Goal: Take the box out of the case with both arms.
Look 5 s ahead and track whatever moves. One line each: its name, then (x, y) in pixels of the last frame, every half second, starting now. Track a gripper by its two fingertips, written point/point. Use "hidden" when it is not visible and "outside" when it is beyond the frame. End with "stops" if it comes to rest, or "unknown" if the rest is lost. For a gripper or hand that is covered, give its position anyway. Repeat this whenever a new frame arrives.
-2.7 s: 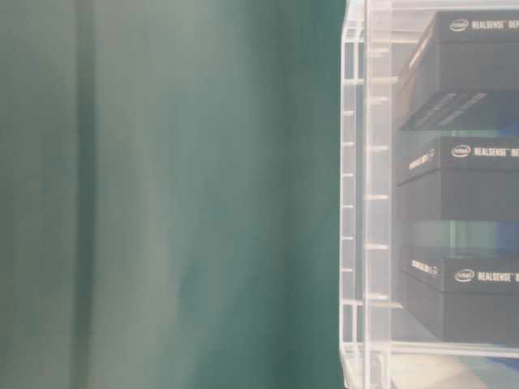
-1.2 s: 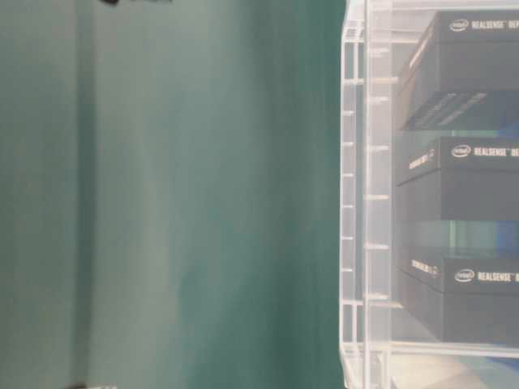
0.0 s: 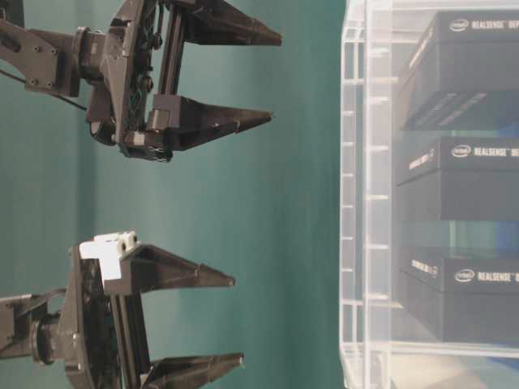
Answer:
left gripper: (234, 281)/(242, 358) (241, 257)/(251, 334) (250, 246)/(259, 325) (251, 242)/(261, 321) (251, 240)/(262, 318) (251, 238)/(262, 317) (253, 239)/(264, 318) (272, 246)/(281, 324) (318, 250)/(326, 329) (374, 256)/(381, 332) (422, 255)/(428, 330)
right gripper: (272, 117)/(281, 40) (277, 118)/(285, 41) (278, 122)/(287, 45) (278, 124)/(288, 48) (278, 127)/(288, 51) (278, 128)/(288, 53) (282, 129)/(291, 54) (288, 130)/(297, 54) (326, 130)/(331, 53) (380, 122)/(384, 47) (422, 119)/(425, 45)

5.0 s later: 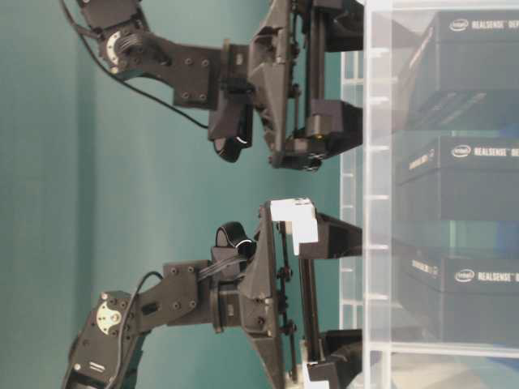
black RealSense box: (475, 71) (475, 83) (475, 83) (476, 71) (476, 71) (464, 68) (407, 58) (337, 50) (268, 53) (232, 54) (225, 53)
black RealSense box: (477, 290) (478, 281) (478, 281) (478, 288) (478, 288) (465, 290) (401, 288) (314, 285) (236, 287) (197, 289) (189, 289)
left gripper: (422, 255)/(428, 330) (432, 238)/(443, 317) (432, 238)/(443, 317) (436, 249)/(443, 318) (436, 250)/(442, 319) (421, 251)/(427, 320) (351, 248)/(355, 322) (269, 245)/(275, 322) (198, 248)/(205, 326) (162, 250)/(170, 329) (155, 250)/(163, 329)
right gripper: (422, 119)/(425, 45) (434, 134)/(441, 57) (434, 134)/(441, 57) (439, 116)/(443, 49) (439, 116)/(443, 48) (426, 113)/(430, 45) (361, 105)/(364, 37) (291, 98)/(295, 29) (229, 99)/(233, 31) (198, 98)/(201, 31) (192, 96)/(195, 29)

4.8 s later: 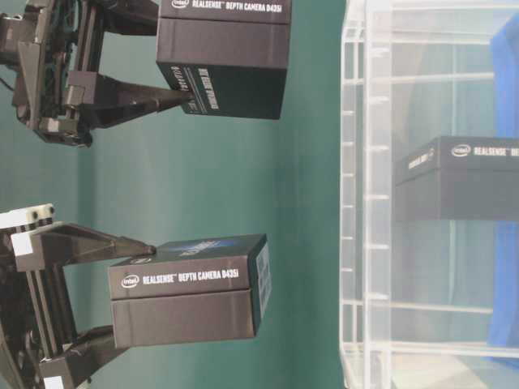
black RealSense box: (225, 53) (224, 53) (224, 53) (223, 53) (223, 53) (223, 48) (211, 30) (187, 17) (162, 5) (153, 1) (150, 0)
black RealSense box: (190, 289) (189, 289) (187, 289) (188, 291) (188, 291) (188, 291) (176, 296) (157, 328) (138, 361) (134, 377) (134, 383)
left gripper: (156, 250)/(164, 329) (154, 250)/(162, 330) (152, 249)/(161, 331) (152, 250)/(161, 332) (152, 250)/(161, 332) (152, 250)/(161, 332) (137, 250)/(144, 341) (90, 288)/(97, 362) (42, 327)/(49, 384) (36, 345)/(42, 387) (40, 351)/(46, 387)
right gripper: (192, 96)/(195, 29) (191, 96)/(194, 29) (191, 96)/(194, 29) (190, 96)/(193, 29) (190, 96)/(193, 29) (190, 93)/(193, 24) (173, 79)/(175, 4) (137, 50)/(139, 2) (101, 21)/(103, 0) (87, 11)/(89, 0) (83, 7)/(85, 0)

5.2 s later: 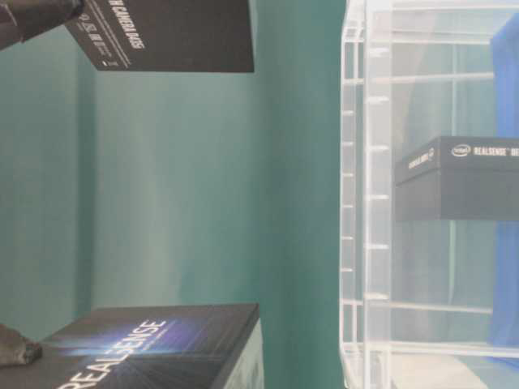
black RealSense box: (151, 0) (167, 0) (230, 0) (352, 0) (473, 0) (514, 0) (517, 0) hidden hidden hidden hidden
black RealSense box: (135, 383) (164, 386) (203, 387) hidden hidden hidden hidden hidden hidden hidden hidden
left gripper: (41, 351)/(47, 387) (76, 363)/(80, 387) (171, 379)/(174, 387) (322, 380)/(323, 387) (473, 382)/(473, 387) (517, 387)/(517, 387) (517, 387)/(517, 387) (517, 387)/(517, 387) (517, 387)/(517, 387) (498, 387)/(499, 387) (426, 387)/(433, 387)
right gripper: (84, 5)/(85, 0) (100, 3)/(100, 0) (169, 0)/(166, 0) (312, 0)/(307, 0) (455, 0)/(447, 0) (508, 0)/(500, 0) (515, 0)/(509, 0) (517, 0)/(517, 0) (517, 0)/(517, 0) (498, 0)/(492, 0) (426, 0)/(422, 0)

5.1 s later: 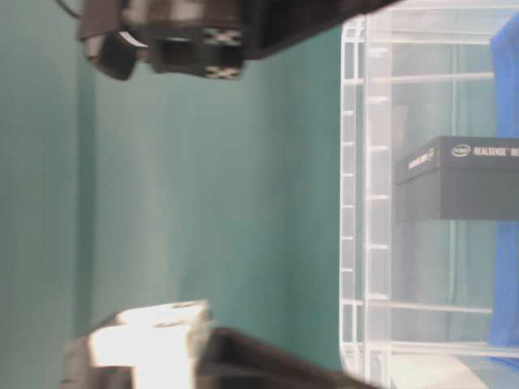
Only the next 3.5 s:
left gripper: (405, 387)/(414, 387) (220, 387)/(228, 387) (191, 387)/(199, 387) outside outside outside outside outside
right gripper: (405, 0)/(401, 0) (264, 0)/(258, 0) (229, 0)/(223, 0) (219, 0)/(211, 0) outside outside outside outside

